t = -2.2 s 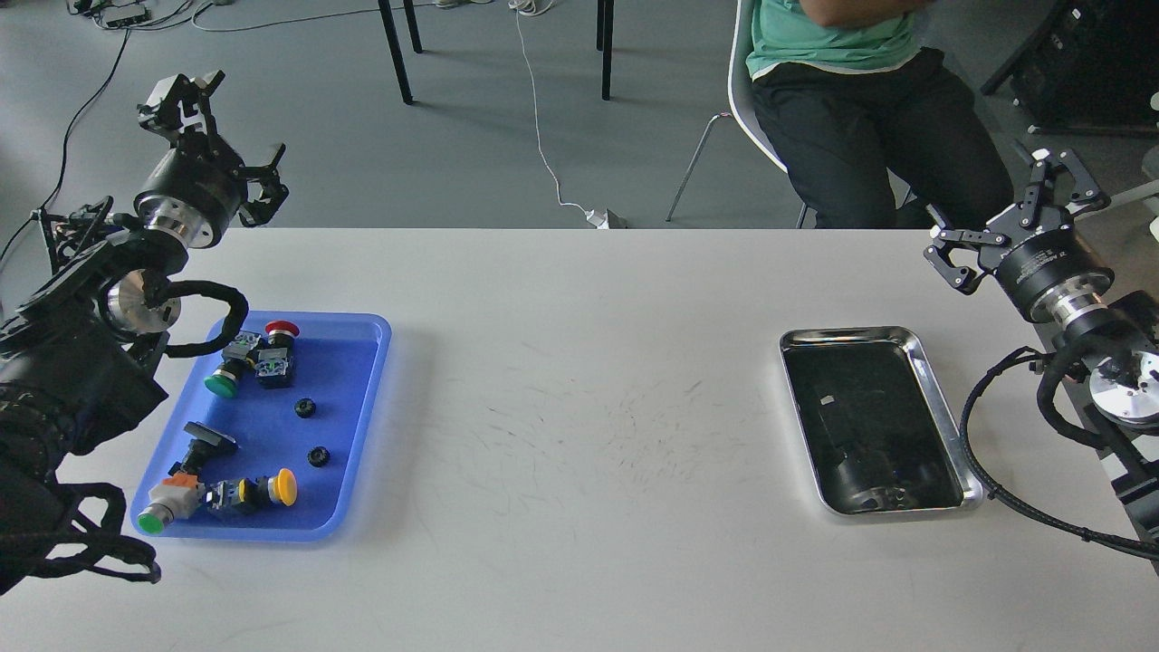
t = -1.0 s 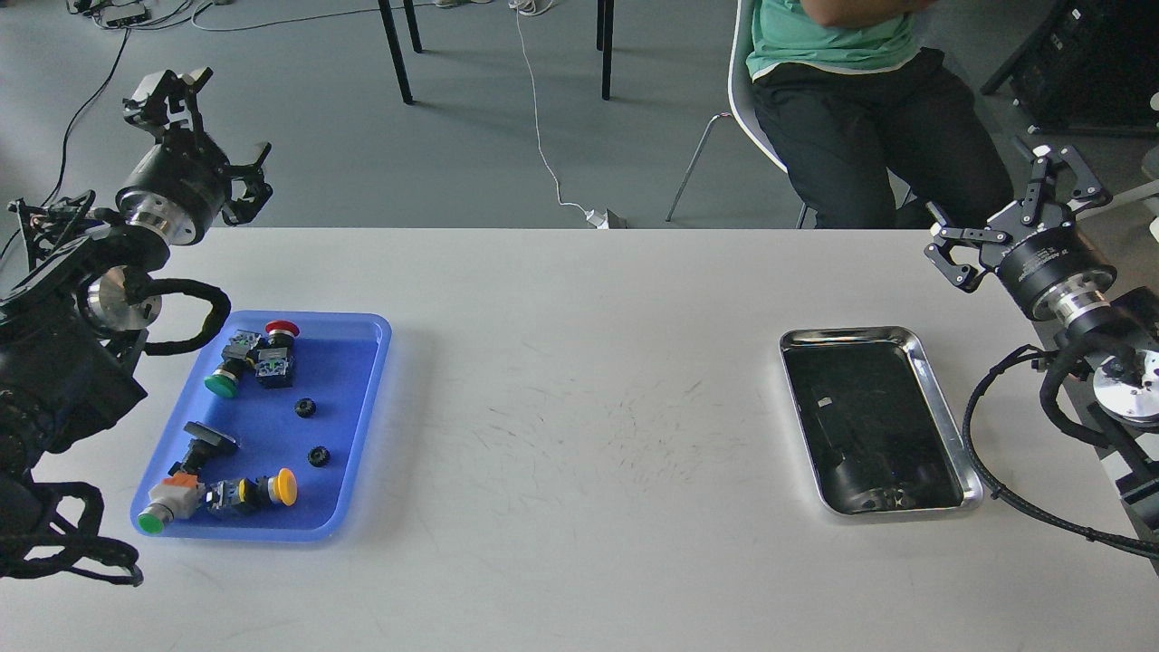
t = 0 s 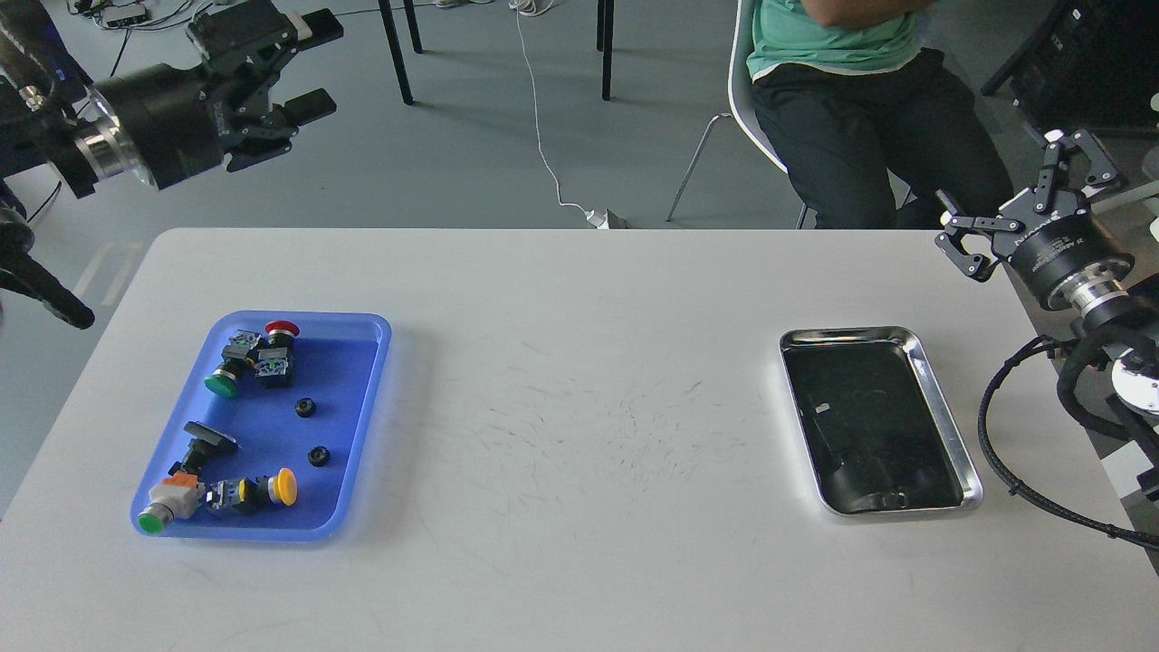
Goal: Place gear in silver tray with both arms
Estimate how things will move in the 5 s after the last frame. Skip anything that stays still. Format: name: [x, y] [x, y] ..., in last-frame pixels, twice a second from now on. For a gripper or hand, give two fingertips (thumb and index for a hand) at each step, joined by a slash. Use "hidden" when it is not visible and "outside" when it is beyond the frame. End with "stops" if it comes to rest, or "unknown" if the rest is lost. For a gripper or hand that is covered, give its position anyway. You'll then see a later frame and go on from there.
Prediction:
small black gear: [304, 407] [304, 407] [304, 407] [304, 407] [304, 407] [304, 408] [302, 409] [307, 399] [325, 367] [389, 340] [525, 334]
robot's left gripper: [330, 27]/[327, 99] [399, 256]/[347, 241] [354, 415]/[319, 357] [321, 428]/[293, 383] [313, 423]/[291, 392] [311, 424]/[292, 397] [302, 422]/[289, 404] [294, 425]/[287, 416] [296, 407]/[291, 402] [374, 325]/[369, 319] [531, 336]/[526, 330]

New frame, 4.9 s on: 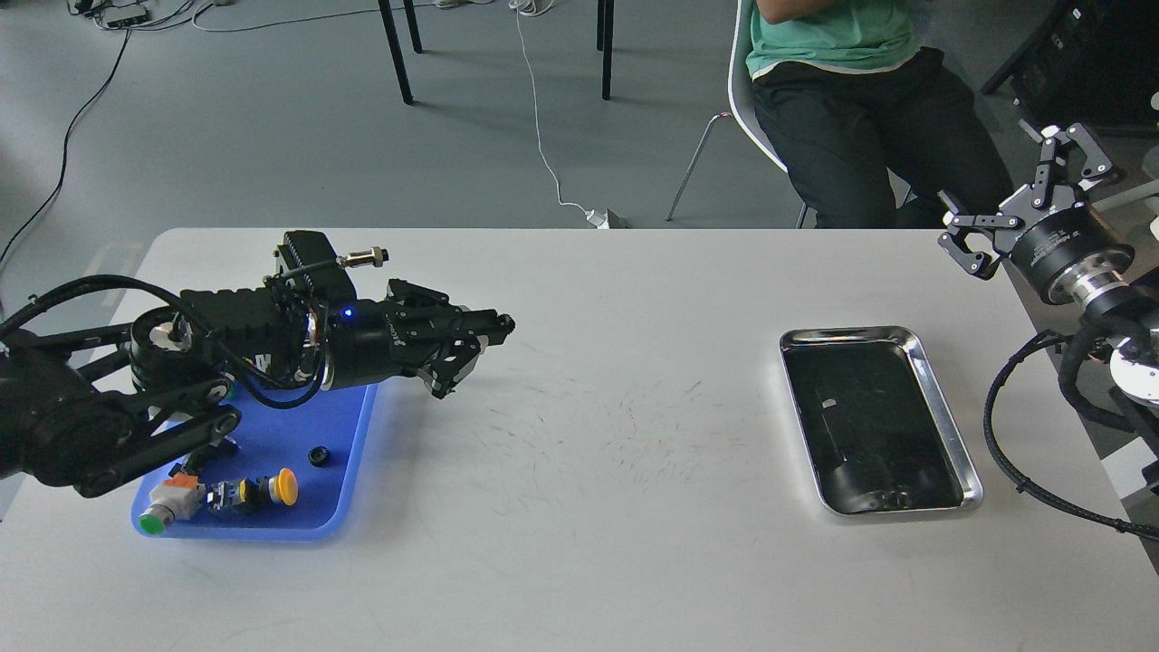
small black gear: [503, 324] [626, 380] [660, 394] [670, 388] stops
robot's left gripper: [502, 331]/[498, 325] [622, 382]/[617, 376] [661, 412]/[657, 406] [661, 402]/[640, 372] [652, 202]/[599, 189] outside/[385, 51] [228, 44]/[279, 119] [213, 60]/[267, 132] [189, 58]/[245, 130] stops
robot's right gripper: [1022, 122]/[947, 187] [1024, 122]/[950, 188] [1025, 124]/[950, 189] [1023, 122]/[949, 188] [1024, 113]/[949, 179] [942, 84]/[884, 159] [682, 140]/[726, 190] [603, 317]/[668, 306] [643, 381]/[705, 365] [649, 385]/[702, 371] [626, 400]/[678, 382]

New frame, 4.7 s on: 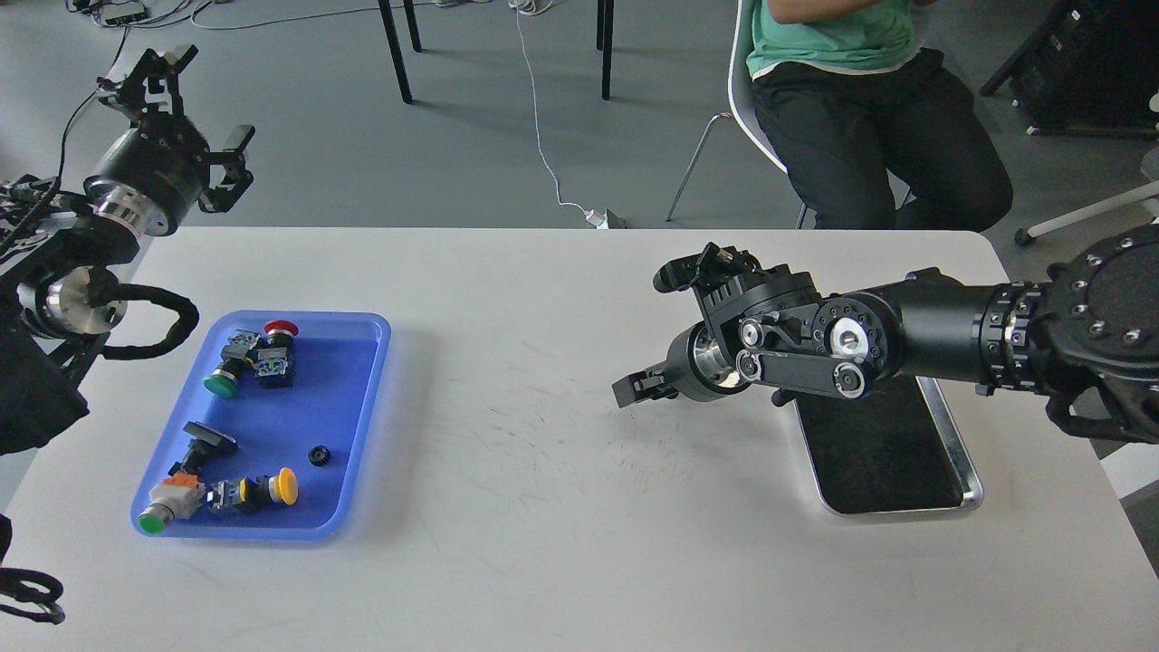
small black gear: [670, 388] [670, 388] [670, 388] [664, 388] [664, 370] [719, 385] [774, 400] [818, 413] [814, 426] stops
person's hand with wristwatch: outside outside outside outside outside outside outside [898, 42]/[889, 52] [794, 18]/[794, 34] [784, 25]/[788, 42] [787, 30]/[793, 48]
robot's right gripper: [626, 395]/[679, 378] [629, 400]/[680, 382] [632, 399]/[682, 382] [657, 400]/[670, 395] [670, 371]/[671, 371] [841, 315]/[842, 315] [867, 347]/[868, 346] [843, 369]/[858, 361] [819, 368]/[880, 339] [749, 285]/[813, 284] [872, 62]/[856, 142]

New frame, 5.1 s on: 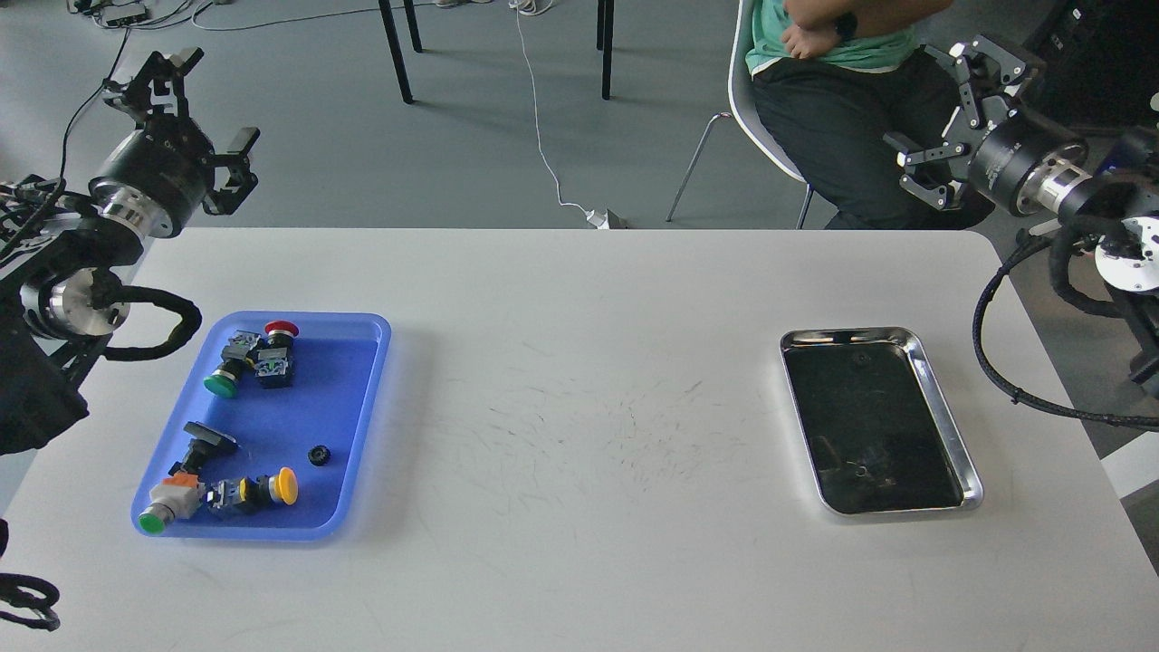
small black gear: [319, 456] [319, 456] [319, 456] [319, 456] [319, 456] [319, 456] [320, 457] [321, 458] [339, 383] [556, 397] [669, 422]
robot's left gripper: [194, 57]/[250, 129] [270, 55]/[283, 133] [351, 324]/[299, 291] [334, 441]/[300, 385] [324, 459]/[292, 411] [328, 474]/[301, 434] [324, 471]/[313, 454] [319, 468]/[314, 460] [330, 386]/[325, 378] [541, 397]/[536, 387] [681, 430]/[676, 421]
robot's right gripper: [943, 53]/[897, 133] [1038, 132]/[963, 193] [1029, 163]/[958, 222] [1011, 175]/[944, 235] [1001, 169]/[937, 231] [994, 162]/[930, 226] [992, 160]/[928, 223] [990, 161]/[926, 224] [991, 160]/[927, 223] [1015, 147]/[949, 212] [1019, 145]/[952, 210]

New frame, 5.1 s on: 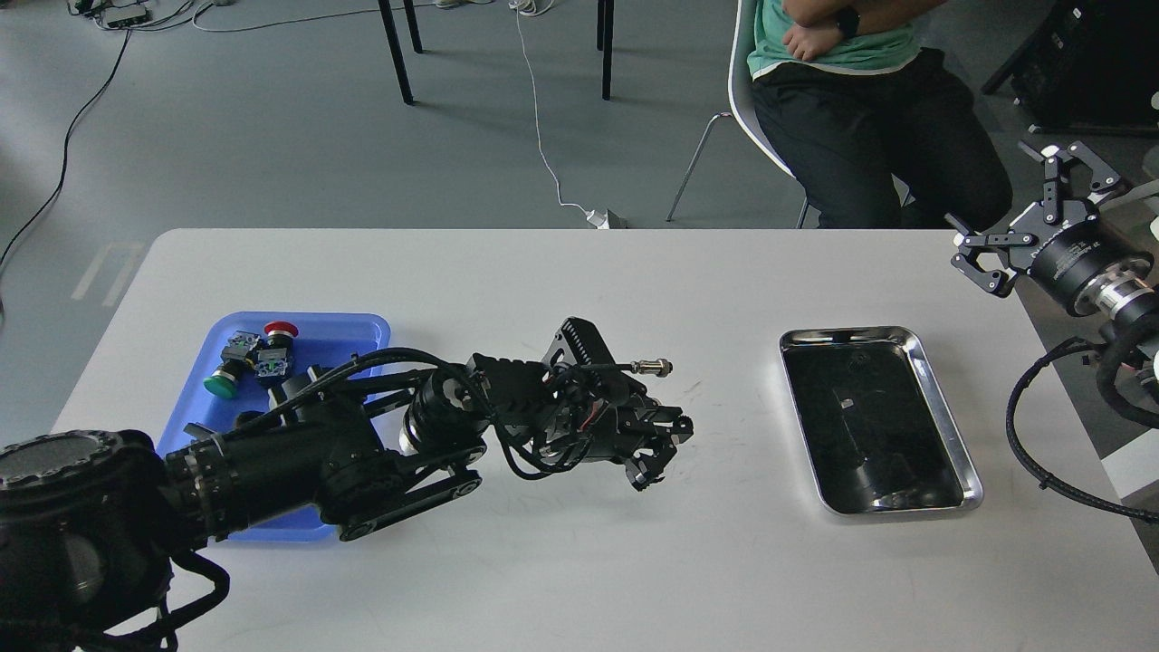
small black gear: [683, 426] [699, 429] [670, 435] stops
robot's left gripper: [687, 432]/[682, 423] [702, 433]/[697, 424] [672, 445]/[664, 432] [691, 457]/[657, 404] [770, 313]/[715, 271] [457, 15]/[436, 75] [278, 49]/[316, 127] [255, 69]/[295, 144] [237, 52]/[282, 129] stops
robot's right gripper: [1020, 145]/[952, 211] [1023, 144]/[956, 210] [1024, 144]/[957, 210] [1018, 146]/[951, 211] [993, 128]/[927, 196] [860, 128]/[829, 210] [698, 258]/[757, 279] [672, 391]/[734, 367] [642, 430]/[702, 405] [649, 450]/[701, 425] [653, 449]/[685, 432]

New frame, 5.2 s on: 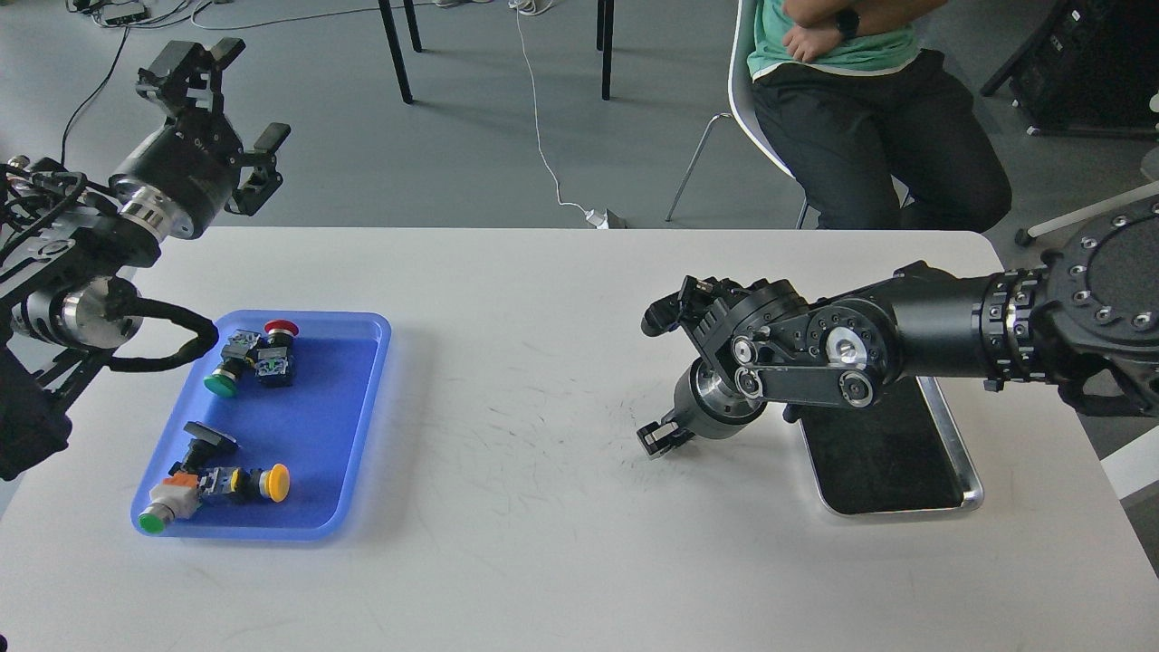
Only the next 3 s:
small black gear: [663, 442] [690, 391] [811, 319] [906, 367] [886, 411] [882, 422] [882, 426]
robot's left gripper: [230, 47]/[278, 124] [226, 43]/[274, 120] [226, 44]/[274, 121] [237, 44]/[283, 121] [238, 46]/[284, 122] [230, 43]/[277, 120] [248, 73]/[297, 143]
robot's right gripper: [664, 444]/[678, 436] [670, 417]/[671, 416] [847, 289]/[849, 289] [901, 390]/[905, 391] [859, 419]/[923, 421] [821, 299]/[882, 317] [1019, 25]/[966, 107]

